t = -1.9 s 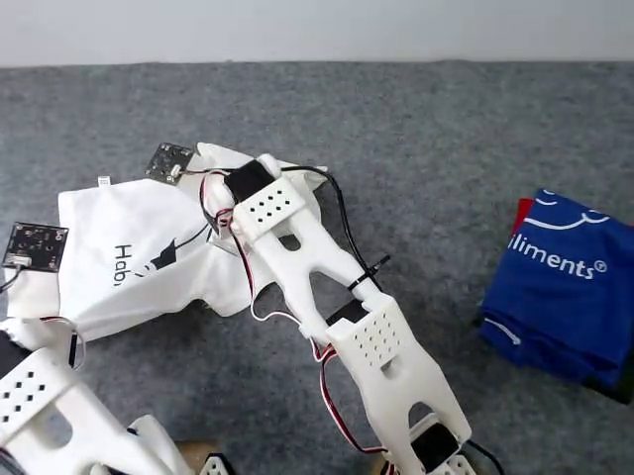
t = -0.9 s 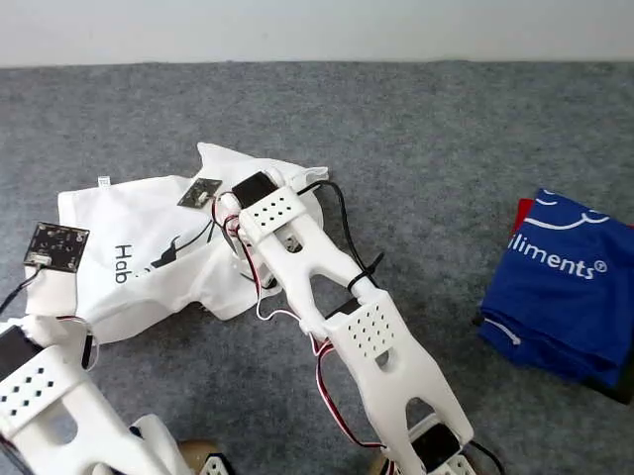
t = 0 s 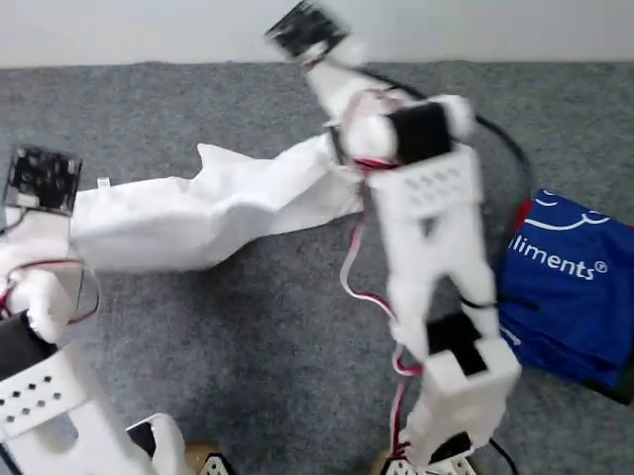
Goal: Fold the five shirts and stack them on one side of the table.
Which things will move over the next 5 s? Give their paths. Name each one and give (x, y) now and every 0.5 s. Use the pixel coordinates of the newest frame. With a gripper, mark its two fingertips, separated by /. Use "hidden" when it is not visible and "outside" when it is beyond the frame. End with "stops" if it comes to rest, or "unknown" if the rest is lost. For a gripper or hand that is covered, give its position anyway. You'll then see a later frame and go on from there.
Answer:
white printed T-shirt: (198, 210) (198, 153) (283, 193) (279, 200) (276, 207) (270, 207) (260, 178) (256, 162) (262, 199) (267, 226) (266, 232)
left gripper: (48, 259)/(56, 259) outside outside outside outside (47, 125)/(58, 139) (68, 89)/(81, 103) (65, 61)/(77, 75) (93, 127)/(102, 136) (115, 204)/(122, 210) (115, 219)/(122, 225)
right gripper: (361, 164)/(371, 157) (431, 66)/(447, 59) (551, 67)/(597, 57) (508, 62)/(543, 53) (466, 57)/(488, 50) (426, 47)/(439, 41) (398, 18)/(409, 12) (385, 11)/(396, 5) (387, 90)/(397, 84) (394, 176)/(402, 171) (384, 252)/(393, 248)

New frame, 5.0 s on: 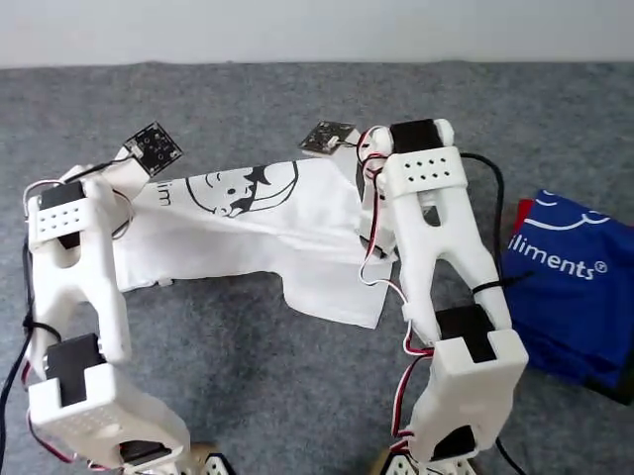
white printed T-shirt: (266, 232) (263, 233) (263, 233) (263, 233) (263, 233) (263, 233) (259, 229) (255, 225) stops
left gripper: (115, 219)/(122, 225) (102, 229)/(118, 239) (90, 217)/(111, 223) (196, 222)/(216, 233) (310, 272)/(323, 293) (337, 296)/(342, 319) (339, 268)/(343, 285) (335, 228)/(340, 235) (324, 225)/(330, 237) (314, 222)/(320, 238) (303, 220)/(310, 240)
right gripper: (384, 252)/(393, 248) (381, 260)/(395, 255) (372, 227)/(395, 213) (418, 218)/(443, 208) (550, 252)/(577, 252) (570, 262)/(596, 262) (577, 265)/(603, 265) (580, 266)/(606, 266) (575, 264)/(600, 263) (569, 262)/(594, 260) (563, 260)/(588, 257)

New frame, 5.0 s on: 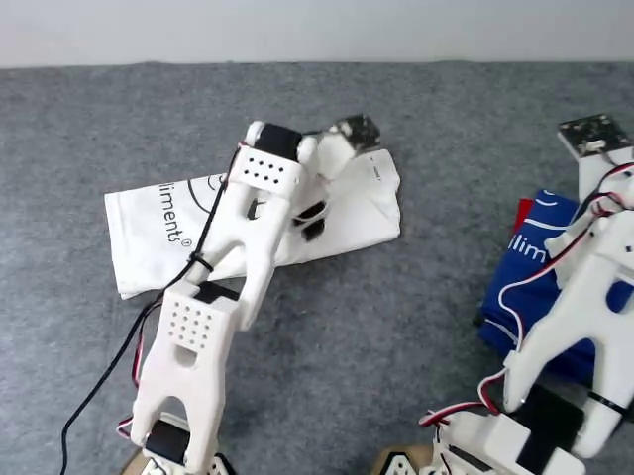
white printed T-shirt: (253, 223) (253, 223) (253, 223) (253, 223) (254, 223) (270, 219) (289, 215) (309, 211) (318, 209) stops
left gripper: (303, 220)/(310, 240) (251, 201)/(265, 216) (198, 182)/(221, 191) (118, 236)/(147, 236) (131, 255)/(145, 256) (186, 237)/(196, 240) (247, 212)/(256, 216) (312, 197)/(320, 201) (346, 188)/(354, 194) (357, 183)/(367, 190) (333, 176)/(348, 187)
right gripper: (563, 260)/(588, 257) (551, 256)/(577, 251) (539, 251)/(565, 244) (539, 251)/(565, 244) (539, 251)/(565, 244) (539, 251)/(565, 244) (539, 251)/(565, 244) (539, 251)/(565, 244) (537, 254)/(563, 247) (531, 266)/(557, 259) (531, 266)/(557, 259)

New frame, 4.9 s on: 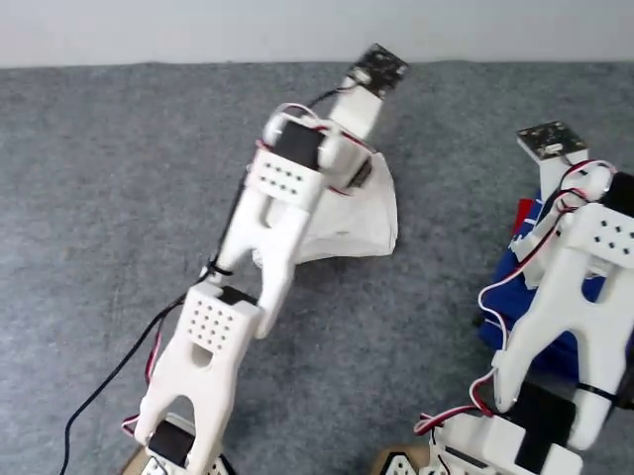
white printed T-shirt: (322, 206) (320, 206) (318, 217) (318, 217) (318, 217) (321, 213) (326, 208) (328, 206) (328, 206) (333, 205) (335, 205)
left gripper: (343, 170)/(359, 181) (293, 200)/(308, 210) (279, 243)/(294, 256) (216, 179)/(236, 186) (188, 158)/(208, 162) (199, 165)/(220, 170) (222, 172)/(243, 179) (243, 175)/(263, 183) (252, 176)/(272, 184) (250, 176)/(269, 183) (223, 165)/(243, 170)
right gripper: (531, 266)/(557, 259) (532, 265)/(558, 258) (531, 266)/(557, 259) (446, 228)/(470, 216) (373, 209)/(397, 192) (351, 196)/(376, 179) (359, 179)/(383, 165) (366, 175)/(388, 162) (369, 193)/(392, 187) (378, 212)/(401, 209) (357, 201)/(381, 197)

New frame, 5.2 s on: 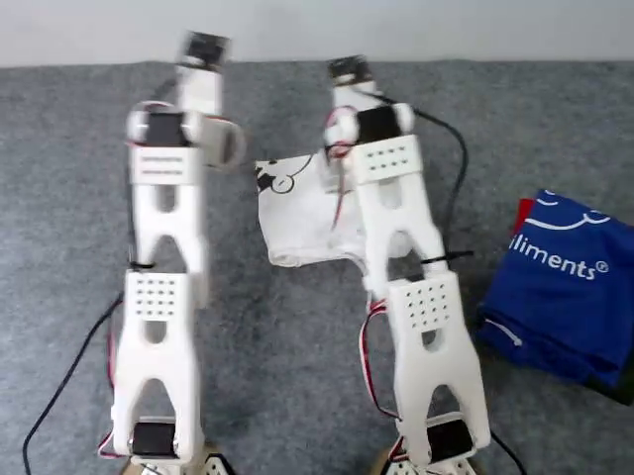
white printed T-shirt: (334, 206) (330, 211) (327, 217) (326, 218) (326, 216) (325, 208) (326, 206) (326, 206) (326, 206) (331, 226) (337, 250)
left gripper: (206, 158)/(227, 161) (132, 158)/(154, 158) (57, 158)/(82, 154) (40, 155)/(65, 150) (39, 154)/(63, 149) (43, 160)/(67, 155) (41, 158)/(66, 153) (36, 155)/(61, 150) (35, 154)/(59, 149) (33, 153)/(58, 148) (31, 150)/(56, 145)
right gripper: (340, 191)/(366, 186) (343, 186)/(368, 178) (346, 180)/(371, 171) (361, 177)/(384, 169) (374, 172)/(394, 165) (369, 158)/(385, 150) (374, 155)/(392, 146) (372, 171)/(397, 162) (364, 214)/(397, 209) (372, 240)/(401, 235) (384, 257)/(406, 251)

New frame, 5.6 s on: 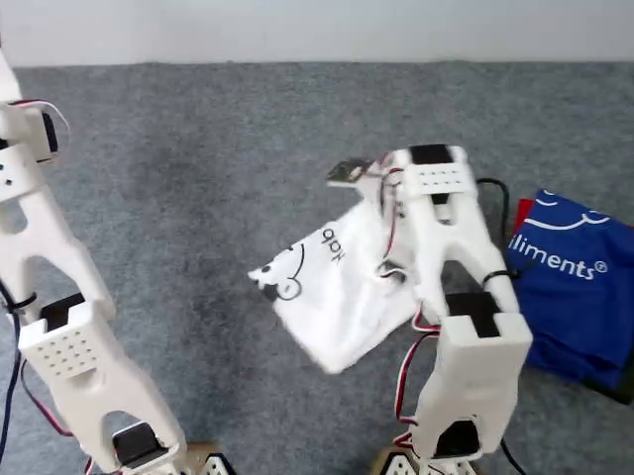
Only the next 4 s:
white printed T-shirt: (345, 280) (341, 257) (341, 257) (341, 257) (353, 252) (373, 243) (393, 233) (461, 208) (533, 237)
left gripper: (29, 147)/(54, 142) (26, 161)/(51, 158) outside outside outside outside outside outside outside
right gripper: (398, 278)/(413, 271) (396, 240)/(424, 220) (373, 251)/(425, 244) (354, 268)/(418, 278) (356, 255)/(413, 268) (369, 240)/(412, 250) (382, 225)/(411, 232) (452, 209)/(473, 215) (546, 239)/(564, 246)

